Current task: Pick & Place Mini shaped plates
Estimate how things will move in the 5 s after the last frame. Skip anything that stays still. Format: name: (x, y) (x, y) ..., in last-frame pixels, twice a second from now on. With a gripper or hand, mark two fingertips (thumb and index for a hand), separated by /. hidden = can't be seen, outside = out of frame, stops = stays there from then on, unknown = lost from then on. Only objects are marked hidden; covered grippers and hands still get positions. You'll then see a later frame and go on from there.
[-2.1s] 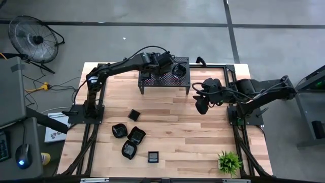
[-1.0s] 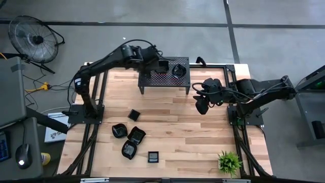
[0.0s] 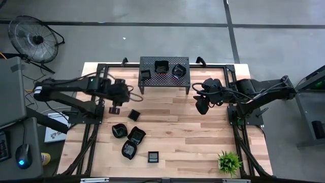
robot's left gripper: (127, 96)/(126, 100) (128, 112)/(126, 115) (131, 115)/(129, 119) (133, 117)/(131, 120) (133, 117)/(132, 120) (133, 117)/(131, 120) (132, 117)/(130, 120) stops

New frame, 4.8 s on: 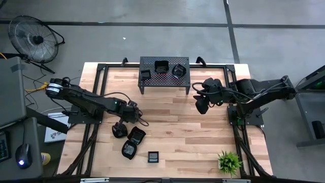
small black square plate: (134, 115) (139, 109) (145, 104) (143, 86) (142, 73) (145, 71) (146, 71) (146, 71) (146, 72) stops
robot's left gripper: (132, 119)/(132, 119) (134, 114)/(134, 114) (142, 106)/(142, 106) (141, 87)/(141, 87) (140, 76)/(140, 76) (144, 74)/(144, 74) stops

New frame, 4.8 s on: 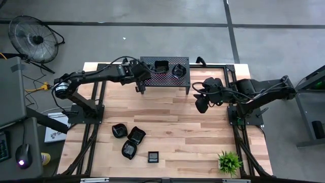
robot's left gripper: (143, 74)/(143, 74) (143, 74)/(143, 74) (143, 73)/(143, 73) (144, 76)/(144, 76) (144, 77)/(144, 77) (144, 76)/(144, 77) (143, 75)/(144, 78) (144, 76)/(145, 80) (134, 80)/(135, 84) (124, 94)/(125, 97) (118, 114)/(119, 117)
robot's right gripper: (194, 95)/(197, 92) (194, 95)/(197, 92) (194, 95)/(197, 91) (194, 95)/(197, 91) (194, 95)/(197, 91) (194, 96)/(197, 92) (194, 96)/(197, 92) (194, 97)/(197, 93) (195, 97)/(198, 93) (197, 99)/(200, 95) (202, 102)/(205, 97)

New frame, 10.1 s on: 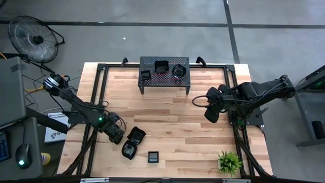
black flared mini dish: (117, 135) (117, 134) (125, 126) (134, 118) (142, 110) (146, 110) (149, 110) stops
robot's left gripper: (114, 130)/(114, 130) (114, 128)/(114, 128) (116, 123)/(116, 123) (123, 114)/(123, 114) (138, 103)/(138, 103) (149, 104)/(149, 104) (150, 102)/(150, 102) stops
robot's right gripper: (205, 107)/(208, 102) (205, 107)/(208, 102) (203, 107)/(205, 103) (195, 107)/(197, 102) (180, 115)/(183, 111) (169, 133)/(168, 126) (159, 125)/(158, 120) (155, 122)/(152, 117) (155, 122)/(152, 118) (153, 120)/(151, 117) (153, 119)/(153, 118)

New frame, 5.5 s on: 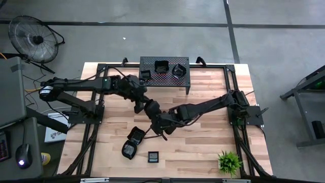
black flared mini dish: (151, 109) (151, 109) (152, 109) (157, 106) (166, 101) (175, 97) (186, 93) (189, 88) (186, 78) (183, 72) (181, 71)
human hand: outside outside outside outside outside outside outside outside outside (214, 181)/(217, 176) (209, 179)/(212, 172)
robot's left gripper: (150, 101)/(150, 101) (150, 101)/(150, 101) (150, 101)/(150, 101) (152, 100)/(152, 102) (146, 94)/(146, 99) (138, 95)/(138, 100) (140, 98)/(140, 103) (146, 94)/(147, 99) (153, 93)/(154, 97) (155, 92)/(157, 96) (156, 94)/(157, 98)
robot's right gripper: (153, 118)/(152, 116) (154, 119)/(152, 117) (153, 119)/(153, 118) (153, 119)/(153, 119) (159, 115)/(159, 115) (170, 107)/(170, 107) (179, 104)/(179, 104) (187, 97)/(187, 97) (187, 84)/(187, 84) (182, 81)/(182, 81) (179, 78)/(179, 78)

